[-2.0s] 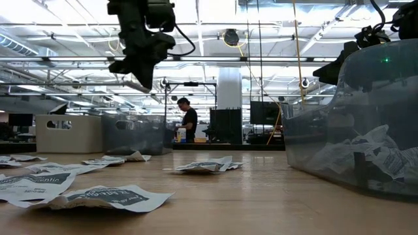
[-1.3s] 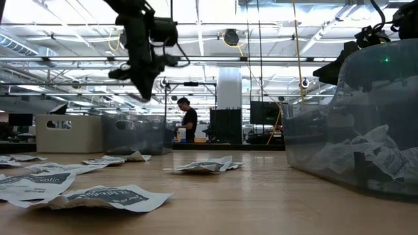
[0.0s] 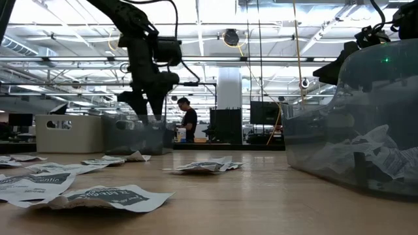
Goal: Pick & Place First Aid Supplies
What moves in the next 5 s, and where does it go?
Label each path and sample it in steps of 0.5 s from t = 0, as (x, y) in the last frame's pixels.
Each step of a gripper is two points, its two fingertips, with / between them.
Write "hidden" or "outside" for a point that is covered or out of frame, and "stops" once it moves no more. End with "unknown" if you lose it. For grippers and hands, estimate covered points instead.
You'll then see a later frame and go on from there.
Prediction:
small white first aid packet: (28, 158) (28, 158) (28, 158) (28, 158) (28, 158) (28, 158) (28, 158) (28, 157) (35, 148) (55, 128) (73, 112)
robot's left gripper: (147, 126)/(159, 122) (156, 107)/(155, 100) (137, 107)/(128, 101) (91, 107)/(72, 98) (56, 121)/(29, 113) (43, 136)/(13, 132) (46, 158)/(18, 158) (49, 166)/(28, 169) (43, 167)/(43, 168) (70, 132)/(70, 132) (86, 113)/(86, 113)

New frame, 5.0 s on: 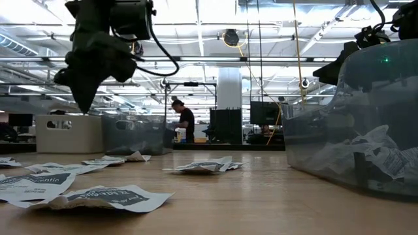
small white first aid packet: (73, 112) (103, 89) (134, 95) (142, 112) (146, 129) (145, 139) (144, 144) stops
robot's left gripper: (86, 113)/(86, 113) (115, 95)/(115, 95) (138, 99)/(138, 99) (145, 113)/(145, 113) (147, 130)/(150, 130) (137, 130)/(154, 128) (146, 118)/(152, 115) (142, 109)/(140, 106) (158, 95)/(153, 88) (185, 88)/(177, 78) (201, 84)/(193, 71)

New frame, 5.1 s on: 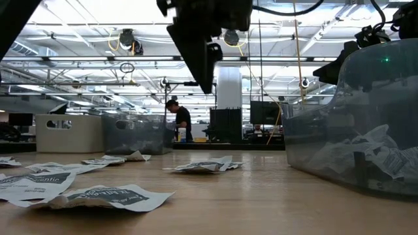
flat white printed packet: (223, 165) (227, 165) (230, 165) (229, 163) (223, 142) (209, 116) (189, 86) (158, 79) (119, 87) (93, 105) (76, 121)
robot's left gripper: (206, 91)/(198, 81) (214, 130)/(206, 130) (221, 157)/(212, 164) (215, 163)/(214, 164) (212, 144)/(212, 144) (199, 105)/(199, 105) (178, 74)/(178, 74) (159, 80)/(159, 80) (115, 84)/(115, 84) (72, 112)/(72, 112) (69, 119)/(73, 119)

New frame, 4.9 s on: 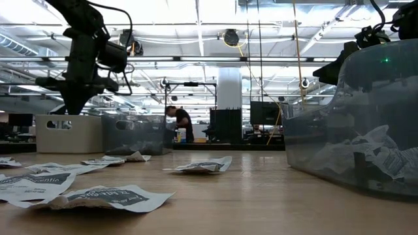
white packet with dark label: (201, 166) (201, 166) (201, 166) (201, 166) (201, 166) (201, 166) (201, 166) (201, 166) (203, 165) (205, 163) (196, 121)
robot's left gripper: (70, 119)/(72, 119) (62, 119)/(83, 119) (85, 108)/(99, 104) (99, 107)/(99, 102) (139, 101)/(131, 94) (167, 87)/(147, 75) (164, 81)/(137, 66) (198, 75)/(177, 58) (210, 126)/(187, 120) (212, 167)/(188, 173) (199, 151)/(196, 151)

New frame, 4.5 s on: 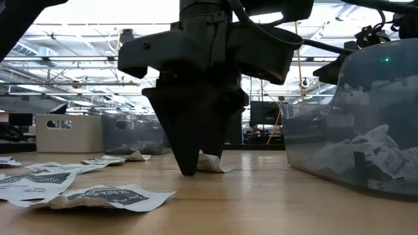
white packet with dark label: (205, 163) (196, 121) (187, 80) (168, 76) (150, 82) hidden hidden hidden hidden hidden hidden
robot's left gripper: (212, 167)/(188, 173) (199, 151)/(196, 151) (188, 84)/(187, 84) (170, 70)/(169, 70) (147, 87)/(147, 87) (114, 100)/(114, 100) (94, 113)/(95, 113) (84, 135)/(90, 135) (81, 134)/(95, 133) (100, 116)/(112, 114) (116, 107)/(122, 104)

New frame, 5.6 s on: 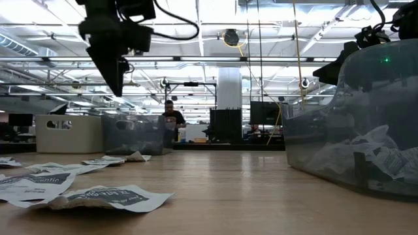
crinkled white packet: (131, 157) (131, 157) (131, 157) (131, 157) (131, 156) (127, 153) (127, 113) (125, 77) (124, 89) (106, 93) hidden
robot's left gripper: (122, 98)/(118, 92) (116, 97)/(107, 88) (138, 90)/(133, 80) (133, 122)/(127, 118) (143, 154)/(137, 154) (142, 162)/(138, 163) (140, 120)/(139, 120) (141, 76)/(141, 76) (134, 95)/(134, 95) (108, 95)/(108, 95) (91, 117)/(91, 117)

